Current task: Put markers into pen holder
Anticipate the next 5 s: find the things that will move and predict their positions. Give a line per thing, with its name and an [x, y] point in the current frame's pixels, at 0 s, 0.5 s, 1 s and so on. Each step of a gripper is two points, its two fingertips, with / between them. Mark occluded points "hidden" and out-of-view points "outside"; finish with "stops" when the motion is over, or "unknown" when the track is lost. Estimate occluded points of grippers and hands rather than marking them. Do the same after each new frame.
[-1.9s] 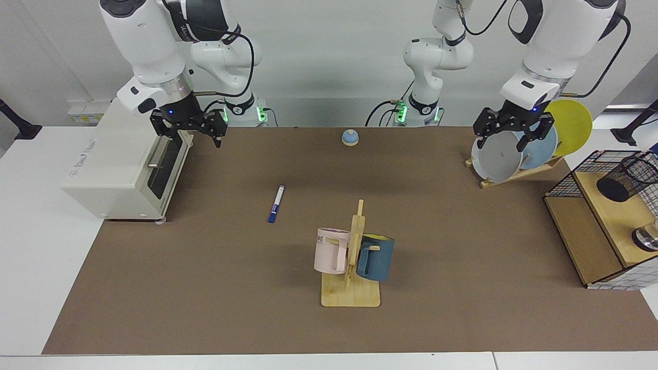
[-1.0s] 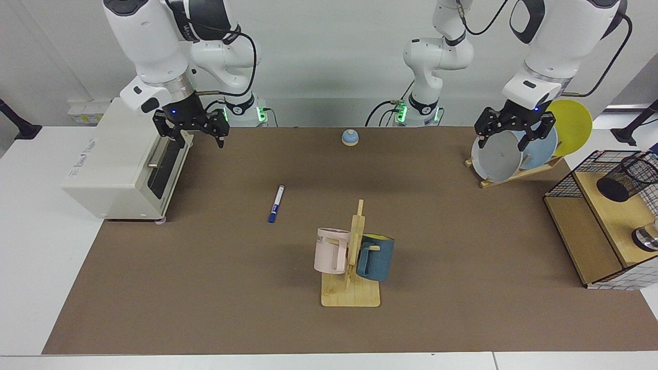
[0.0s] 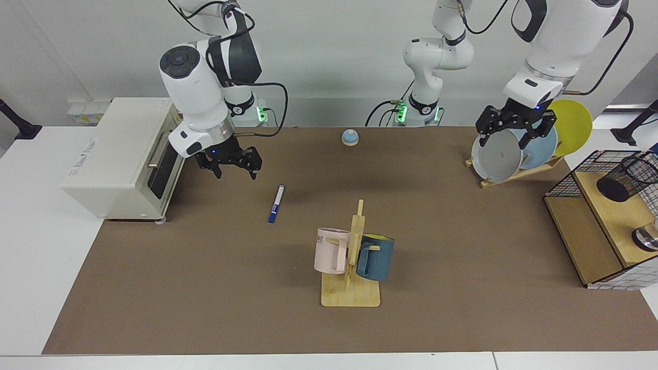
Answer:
white marker with blue cap: [277, 203] [277, 203] [277, 203] [277, 203] [276, 203] [274, 203] [270, 202] [266, 189] [276, 159] [308, 141] [323, 138]
robot's left gripper: [483, 145]/[520, 147] [483, 144]/[520, 147] [484, 144]/[521, 146] [484, 144]/[521, 146] [484, 144]/[521, 146] [484, 144]/[521, 146] [480, 143]/[517, 146] [481, 146]/[520, 149] [459, 139]/[497, 152] [440, 131]/[470, 154] [417, 117]/[436, 144]
robot's right gripper: [222, 177]/[254, 178] [238, 193]/[267, 196] [256, 206]/[283, 209] [256, 211]/[281, 216] [261, 213]/[277, 217] [265, 214]/[275, 216] [267, 215]/[271, 216] [259, 199]/[264, 200] [266, 171]/[271, 172] [296, 150]/[300, 152] [310, 146]/[313, 149]

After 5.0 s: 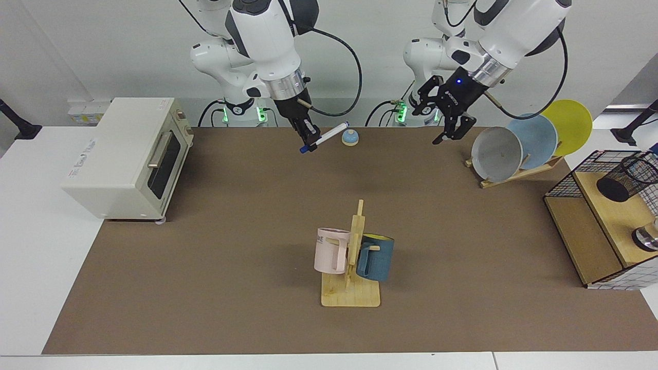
white marker with blue cap: [324, 138] [342, 137] [347, 135] [346, 135] [345, 132] [347, 133] [357, 138] [381, 147] [446, 152] [513, 152] [571, 156]
robot's left gripper: [414, 116]/[434, 143] [368, 103]/[384, 128] [356, 108]/[371, 132] [354, 119]/[362, 131] [358, 126]/[361, 131] [357, 126]/[360, 131] [367, 131]/[370, 135] [389, 138]/[393, 142] [459, 141]/[463, 145] [531, 137]/[535, 141] [597, 142]/[601, 145]
robot's right gripper: [310, 146]/[313, 149] [328, 144]/[331, 147] [333, 141]/[336, 144] [333, 141]/[336, 144] [333, 140]/[335, 144] [317, 133]/[334, 150] [242, 141]/[271, 148] [196, 145]/[231, 147] [181, 140]/[216, 141] stops

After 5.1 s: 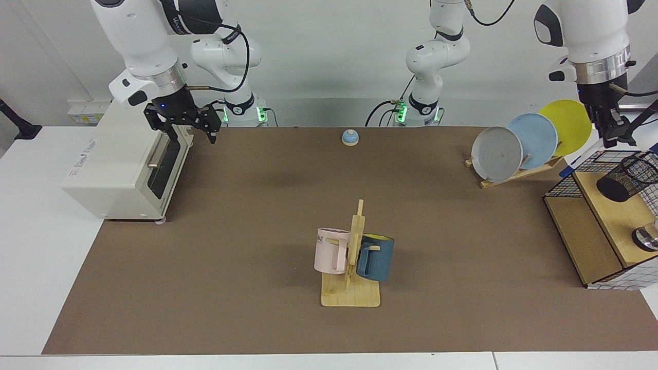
white marker with blue cap: [583, 157] [630, 149] [651, 142] [657, 142] [651, 151] [643, 164] [635, 180] stops
robot's left gripper: [607, 142]/[611, 146] outside outside outside outside outside [652, 122]/outside [569, 135]/[611, 149] [510, 144]/[551, 150] [485, 147]/[522, 149] [485, 146]/[522, 147]

